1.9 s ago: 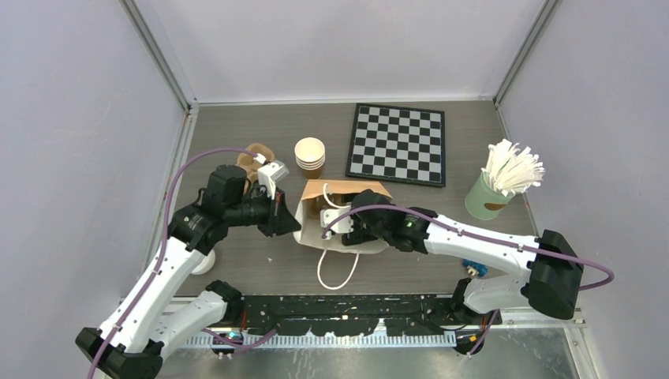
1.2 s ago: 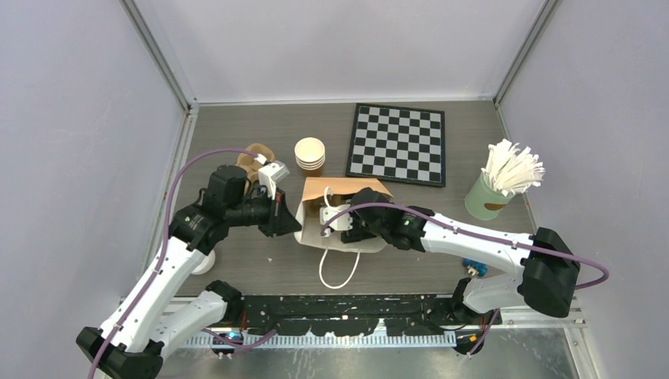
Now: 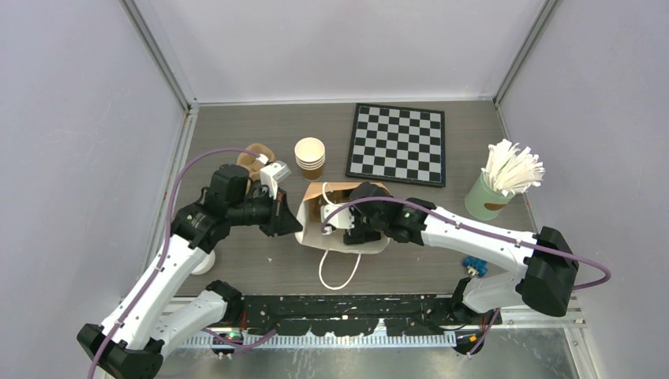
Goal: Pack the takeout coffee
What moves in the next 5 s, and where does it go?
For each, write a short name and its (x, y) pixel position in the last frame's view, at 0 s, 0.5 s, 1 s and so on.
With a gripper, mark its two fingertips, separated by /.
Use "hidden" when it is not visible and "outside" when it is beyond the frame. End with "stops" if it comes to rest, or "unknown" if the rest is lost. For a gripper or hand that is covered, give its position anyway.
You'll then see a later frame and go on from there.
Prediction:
brown cardboard cup carrier: (344, 202) (344, 202) (345, 201) (345, 201) (345, 201) (345, 201) (345, 201) (345, 201) (344, 205) (348, 216) (345, 217)
robot's left gripper: (302, 226)/(302, 226) (302, 226)/(303, 226) (303, 223)/(303, 223) (303, 223)/(303, 223) (303, 223)/(303, 223) (303, 223)/(304, 223) (303, 223)/(304, 223) (303, 220)/(304, 220) (303, 212)/(304, 212) stops
robot's right gripper: (364, 224)/(363, 194) (362, 225)/(361, 194) (358, 229)/(357, 198) (358, 218)/(358, 206) (361, 214)/(362, 207) (363, 208)/(363, 202) (364, 206)/(364, 200) (365, 210)/(366, 202) (355, 217)/(356, 205) (344, 207)/(348, 194) (333, 204)/(340, 189)

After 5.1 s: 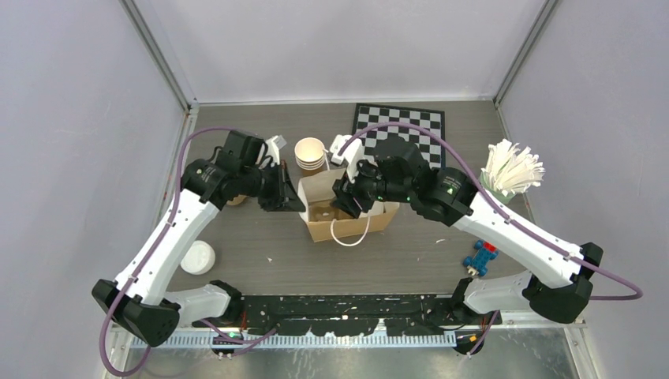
white wrapped straw: (499, 174) (499, 174) hidden hidden (499, 174) (499, 174) (499, 174) (499, 174) (500, 171) (502, 167) (508, 158)
robot's left gripper: (304, 208)/(304, 208) (300, 200)/(301, 199) (290, 200)/(300, 196) (267, 179)/(295, 174) (244, 182)/(279, 182) (242, 184)/(277, 187) (241, 185)/(276, 189) (241, 185)/(276, 189) (240, 185)/(275, 188) (242, 185)/(278, 188) (247, 183)/(282, 187)
robot's right gripper: (332, 202)/(340, 186) (335, 163)/(353, 147) (367, 137)/(392, 131) (439, 133)/(464, 137) (476, 155)/(495, 161) (475, 163)/(491, 164) (478, 173)/(492, 173) (484, 171)/(488, 171) (492, 167)/(495, 167) (513, 148)/(516, 148) (536, 125)/(539, 126)

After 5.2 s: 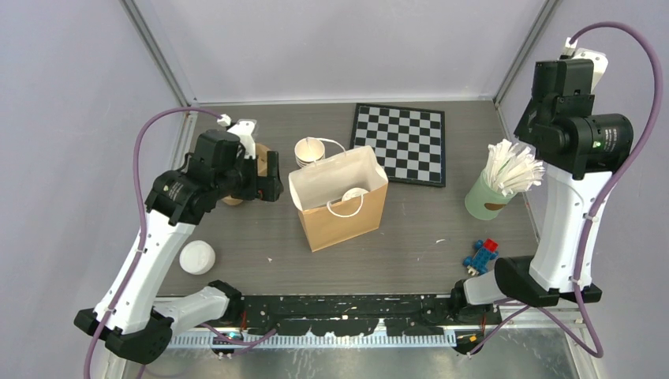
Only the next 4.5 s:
white wrapped straw: (511, 155) (469, 117) (423, 125) (376, 145) (345, 173) (342, 174) (345, 183) stops
robot's left gripper: (247, 183)/(282, 187) (249, 182)/(283, 186) (256, 178)/(290, 178) (257, 180)/(292, 175) (252, 181)/(286, 176) (249, 183)/(284, 179) (244, 180)/(279, 176) (233, 173)/(269, 171) (233, 180)/(269, 177) unknown
robot's right gripper: (535, 129)/(538, 130) (502, 111)/(505, 112) (438, 105)/(440, 106) (420, 135)/(422, 136) (379, 150)/(381, 151) (368, 152)/(370, 153) (362, 136)/(386, 144) (400, 141)/(431, 149) (409, 142)/(440, 152) unknown

